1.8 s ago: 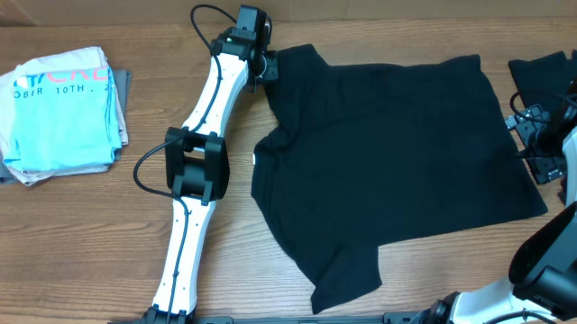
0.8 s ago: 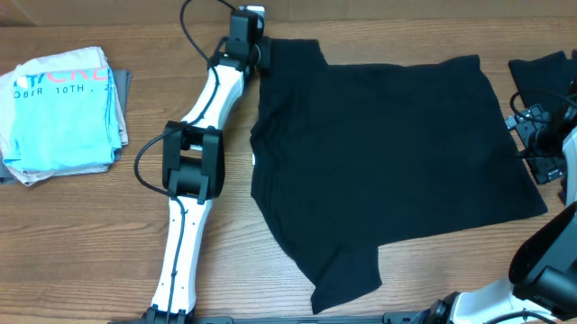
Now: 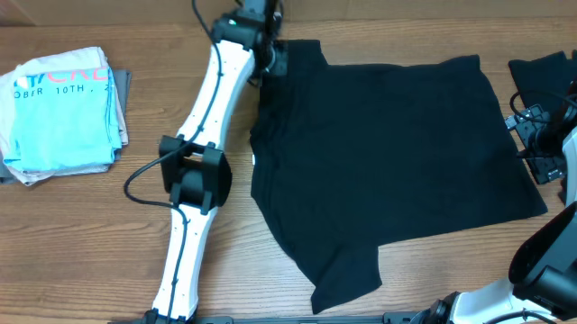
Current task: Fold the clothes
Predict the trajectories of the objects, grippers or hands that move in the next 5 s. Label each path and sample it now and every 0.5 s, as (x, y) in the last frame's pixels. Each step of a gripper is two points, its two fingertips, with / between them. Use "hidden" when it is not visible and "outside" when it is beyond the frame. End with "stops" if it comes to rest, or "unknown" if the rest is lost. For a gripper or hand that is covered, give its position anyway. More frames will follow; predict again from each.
black T-shirt: (384, 157) (384, 157) (384, 157) (379, 154) (379, 154) (379, 154) (379, 154) (379, 154) (379, 154) (371, 155) (350, 160)
robot's left gripper: (277, 75)/(277, 75) (274, 82)/(274, 82) (270, 76)/(270, 76) (263, 57)/(263, 57) (242, 65)/(247, 64) (244, 74)/(244, 74) (276, 109)/(277, 110) (264, 165)/(265, 165) (262, 200)/(263, 200) (250, 204)/(257, 203) (225, 202)/(229, 200)

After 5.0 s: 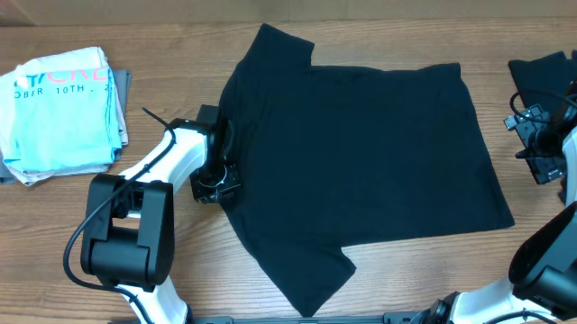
robot's left gripper: (225, 202)/(229, 200) (217, 139)/(233, 134) (204, 128)/(247, 114) stops
robot's right gripper: (510, 132)/(534, 171) (510, 132)/(534, 171) (502, 123)/(525, 157) (464, 57)/(488, 66) (444, 51)/(471, 55) (441, 65)/(469, 69) (440, 64)/(464, 69) (442, 62)/(464, 67) (447, 68)/(455, 70) (461, 59)/(461, 59) (465, 62)/(483, 69)

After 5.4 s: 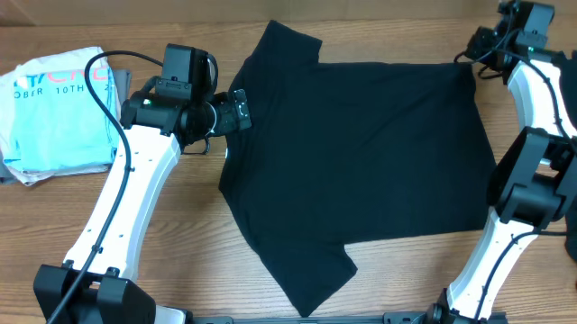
black T-shirt: (358, 157) (358, 157) (358, 157) (358, 157) (358, 157) (358, 157) (359, 159) (364, 163) (368, 166) stops
robot's left gripper: (204, 128)/(247, 114) (204, 128)/(247, 114) (204, 128)/(247, 114) (204, 128)/(247, 114) (204, 128)/(247, 114) (204, 128)/(247, 114) (204, 128)/(247, 114) (204, 128)/(247, 114) (204, 128)/(247, 114) (207, 117)/(248, 103) (265, 75)/(265, 75)
robot's right gripper: (471, 45)/(472, 45) (458, 86)/(458, 86) (457, 68)/(469, 72) (511, 67)/(511, 67) (548, 150)/(548, 150) (518, 200)/(518, 200) (504, 218)/(504, 218) (517, 251)/(517, 251) (544, 162)/(552, 178) (533, 144)/(558, 185) (533, 144)/(558, 185)

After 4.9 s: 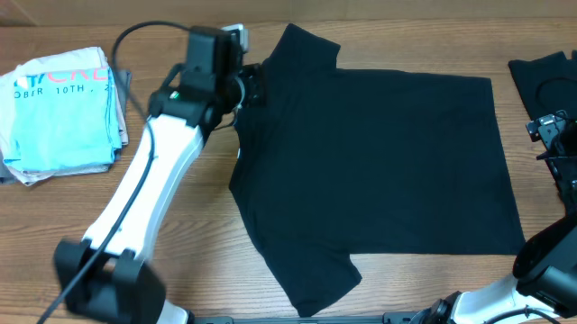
black T-shirt: (368, 166) (368, 166) (368, 166) (368, 165) (367, 165) (367, 165) (367, 165) (362, 161) (348, 153) stops
robot's left gripper: (259, 80)/(259, 80) (286, 37)/(286, 37) (286, 51)/(286, 51) (276, 56)/(276, 56) (235, 50)/(235, 50) (263, 28)/(263, 28) (278, 56)/(278, 56) (267, 61)/(267, 61) (232, 53)/(238, 53) (220, 18)/(244, 15) (250, 58)/(284, 61)

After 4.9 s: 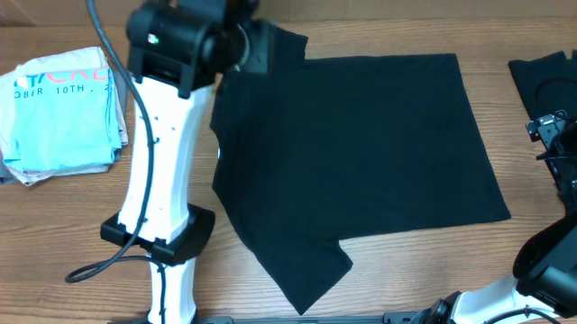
robot's left gripper: (235, 52)/(269, 54) (284, 100)/(328, 115) (276, 155)/(314, 165) (263, 165)/(299, 171) (224, 150)/(259, 148) (217, 149)/(253, 144) (212, 164)/(248, 160) (219, 185)/(262, 179) (251, 224)/(283, 224) (277, 255)/(313, 265) (275, 284)/(307, 289)
robot's right gripper: (533, 144)/(558, 185) (533, 144)/(558, 185) (516, 148)/(540, 190) (503, 179)/(515, 198) (500, 201)/(511, 219) (491, 203)/(506, 228) (495, 208)/(503, 222) (497, 212)/(498, 214) stops

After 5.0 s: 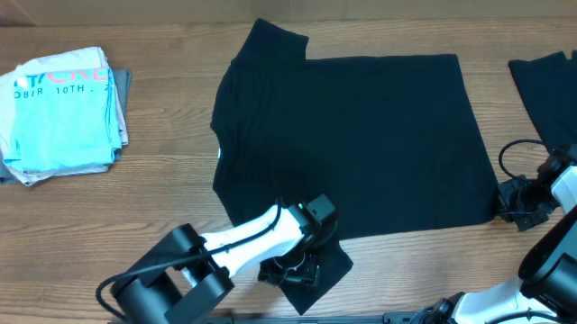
robot's left gripper: (275, 284)/(307, 289) (267, 283)/(299, 285) (279, 286)/(311, 285) (266, 285)/(302, 284) (268, 267)/(299, 274) (276, 278)/(300, 291) (279, 276)/(301, 295) (278, 281)/(302, 297) (280, 281)/(303, 297) (280, 282)/(301, 296) (284, 292)/(284, 292)

